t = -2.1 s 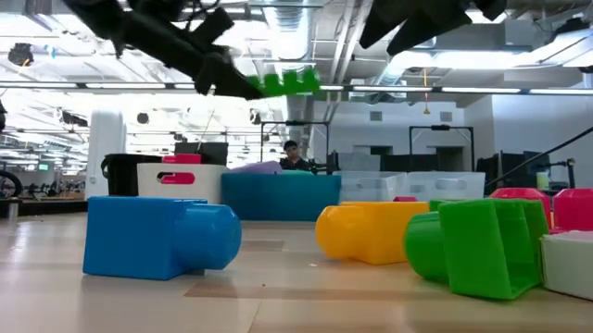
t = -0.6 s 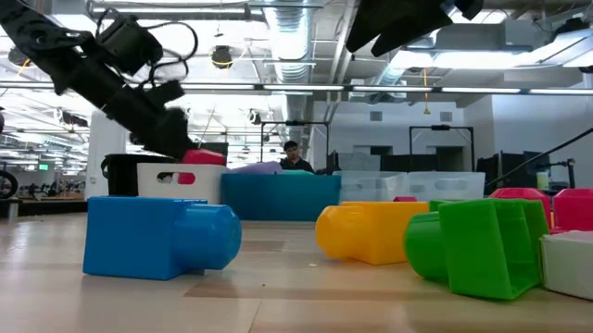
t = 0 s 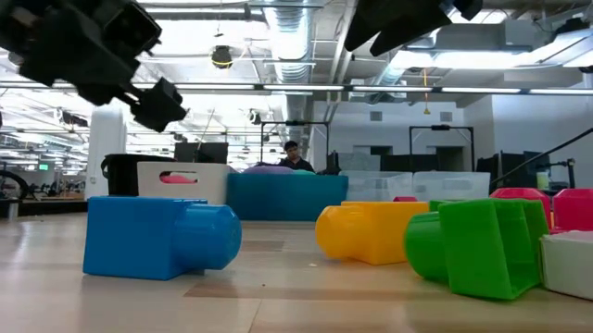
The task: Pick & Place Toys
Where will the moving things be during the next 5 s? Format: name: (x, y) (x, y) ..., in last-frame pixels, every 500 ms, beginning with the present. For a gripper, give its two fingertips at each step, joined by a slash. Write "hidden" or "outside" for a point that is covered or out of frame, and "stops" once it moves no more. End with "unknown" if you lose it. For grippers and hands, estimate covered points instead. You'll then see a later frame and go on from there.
blue block: (159, 237) (159, 237) (159, 237) (159, 237) (159, 237) (167, 237) (168, 237) (168, 236) (205, 202) (219, 145) (206, 96)
robot's left gripper: (184, 116)/(134, 82) (187, 159)/(119, 145) (196, 165)/(76, 139) (206, 211)/(97, 201) (206, 229)/(103, 225) (192, 245)/(109, 248) (191, 205)/(136, 190) (190, 256)/(130, 257) (212, 236)/(183, 239) (227, 110)/(226, 113) (192, 112)/(198, 114)
robot's right gripper: (349, 48)/(372, 54) (348, 49)/(371, 54) (348, 49)/(371, 55) (341, 48)/(365, 55) stops

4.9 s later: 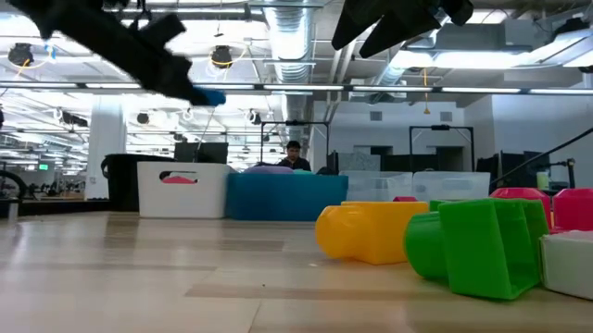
yellow block: (372, 232) (372, 232) (372, 232) (372, 232) (372, 232) (372, 232) (372, 232) (372, 232) (370, 231) (366, 229) (352, 225)
robot's left gripper: (199, 99)/(205, 102) (185, 117)/(203, 117) (214, 62)/(190, 32) (248, 91)/(226, 66) (324, 147)/(311, 123) (337, 107)/(343, 72) (321, 146)/(337, 114) (360, 209)/(396, 200) (362, 236)/(403, 244) (330, 243)/(365, 260) (327, 240)/(359, 255)
robot's right gripper: (337, 47)/(361, 56) (337, 47)/(361, 56) (337, 47)/(361, 56) (333, 54)/(357, 61) (333, 65)/(353, 65) (349, 46)/(365, 49) (362, 32)/(376, 37) stops

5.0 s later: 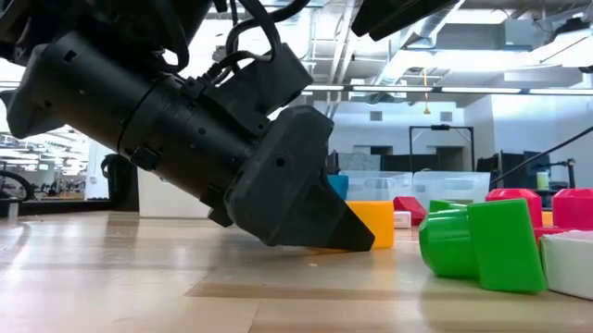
yellow block: (352, 225) (295, 156) (237, 96) (188, 113) (166, 180) stops
yellow block: (556, 227) (556, 227) (556, 227) (556, 227) (556, 227) (556, 227) (556, 227) (556, 227) (556, 227) (558, 221) (530, 172)
robot's left gripper: (327, 240)/(359, 255) (332, 234)/(345, 243) (234, 80)/(243, 83) (166, 118)/(177, 120) (174, 136)/(189, 130) (209, 53)/(193, 12) (220, 28)/outside outside outside outside outside
robot's right gripper: (358, 33)/(373, 39) (357, 33)/(372, 39) (356, 31)/(371, 38) (351, 32)/(368, 39) (345, 37)/(362, 43) (350, 34)/(366, 41) outside/(420, 23) (487, 61)/(503, 76) (583, 209)/(583, 200) (583, 254)/(581, 236) (574, 238)/(577, 233)

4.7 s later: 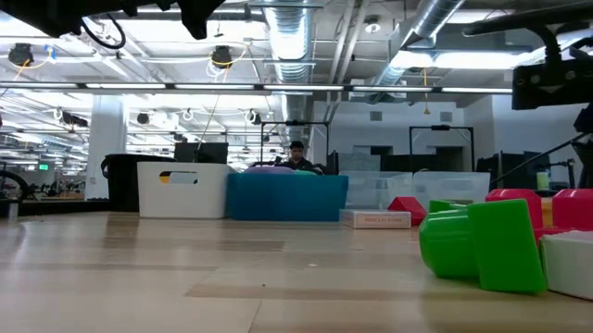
yellow block: (559, 217) (510, 142) (458, 81) (442, 84) (442, 105) (428, 140) hidden hidden hidden hidden hidden
frosted plastic bin: (449, 194) (449, 194) (449, 194) (449, 194) (449, 194) (449, 194) (458, 193) (472, 190) stops
robot's left gripper: outside outside outside (247, 4)/outside (244, 24)/outside stops
robot's right gripper: (579, 256)/(578, 246) (556, 205)/(562, 201) (460, 69)/(470, 70) (436, 99)/(445, 97) (427, 105)/(435, 103) (423, 143)/(430, 140) (426, 170)/(449, 154) (422, 186)/(434, 177) (434, 177)/(447, 161) (453, 183)/(462, 175) (465, 180)/(466, 179)

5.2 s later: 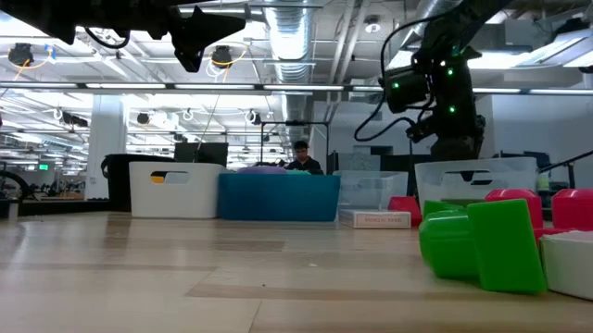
teal bin: (279, 197) (279, 197) (277, 197) (270, 197) stops
frosted plastic bin: (475, 190) (465, 189) (447, 189) (434, 193) stops
robot's left gripper: (244, 22)/outside (244, 21)/outside (248, 30)/(241, 3) (251, 40)/(247, 16) (251, 40)/(247, 16) (252, 36)/(248, 11) (254, 19)/outside (256, 25)/(253, 2) (255, 25)/(253, 2) (255, 24)/outside (254, 32)/(251, 8)
robot's right gripper: (468, 181)/(468, 181) (438, 183)/(439, 183) (425, 221)/(425, 221) (411, 185)/(411, 185) (446, 144)/(446, 144) (444, 114)/(444, 114) (460, 149)/(460, 149) (461, 162)/(461, 162) (434, 168)/(434, 168) (398, 158)/(398, 158) (409, 181)/(409, 181)

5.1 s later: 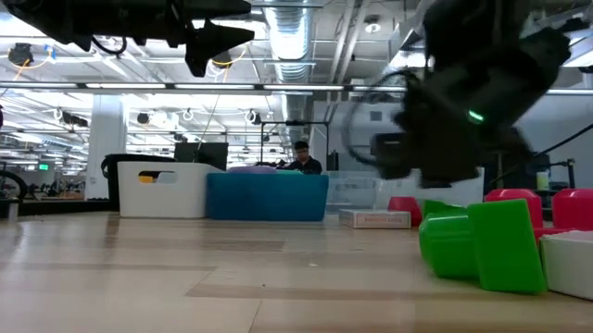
frosted plastic bin: (435, 194) (435, 194) (435, 194) (435, 194) (435, 194) (443, 194) stops
robot's left gripper: (254, 33)/(251, 8) (254, 33)/(251, 8) (254, 32)/(251, 8) (254, 31)/(251, 7) (254, 31)/(251, 7) (254, 31)/(251, 7) (254, 31)/(251, 7) (254, 31)/(251, 6) (254, 30)/(251, 6) (255, 20)/outside (255, 18)/outside
robot's right gripper: (422, 186)/(422, 186) (463, 191)/(463, 191) (521, 207)/(521, 207) (470, 192)/(470, 192) (469, 195)/(469, 195) (498, 195)/(498, 195) (491, 191)/(491, 191) (488, 172)/(488, 172) (507, 124)/(507, 124) (566, 164)/(574, 164) (552, 163)/outside

